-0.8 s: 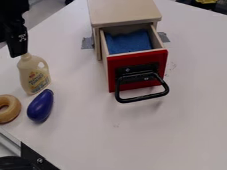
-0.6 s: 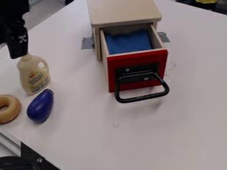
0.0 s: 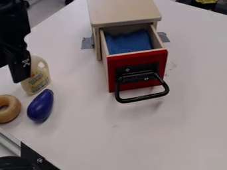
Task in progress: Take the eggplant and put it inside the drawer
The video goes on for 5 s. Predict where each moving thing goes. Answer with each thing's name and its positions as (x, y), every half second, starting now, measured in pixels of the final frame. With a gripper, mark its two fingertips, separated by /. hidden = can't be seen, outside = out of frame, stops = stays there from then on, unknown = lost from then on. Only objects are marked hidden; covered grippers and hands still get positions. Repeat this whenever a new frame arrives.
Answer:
purple toy eggplant: (40, 106) (40, 106) (40, 106) (40, 106) (40, 106) (40, 106) (34, 104) (31, 73) (40, 41) (52, 20) (66, 24)
black robot gripper: (0, 67)/(18, 81) (0, 83)/(21, 97) (0, 100)/(25, 110) (9, 111)/(38, 119) (18, 110)/(46, 119) (22, 109)/(50, 117) (17, 112)/(43, 119) (13, 85)/(41, 91) (21, 52)/(48, 59) (34, 28)/(56, 38) (47, 29)/(68, 42)

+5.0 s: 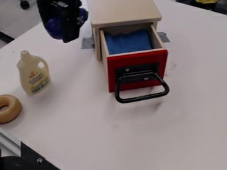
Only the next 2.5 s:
purple toy eggplant: (66, 24) (85, 16) (100, 13) (104, 18) (107, 23) (114, 21)
black robot gripper: (47, 29)/(68, 42) (67, 22)/(87, 33) (83, 20)/(102, 31) (87, 25)/(106, 36) (91, 29)/(110, 40) (98, 27)/(116, 39)

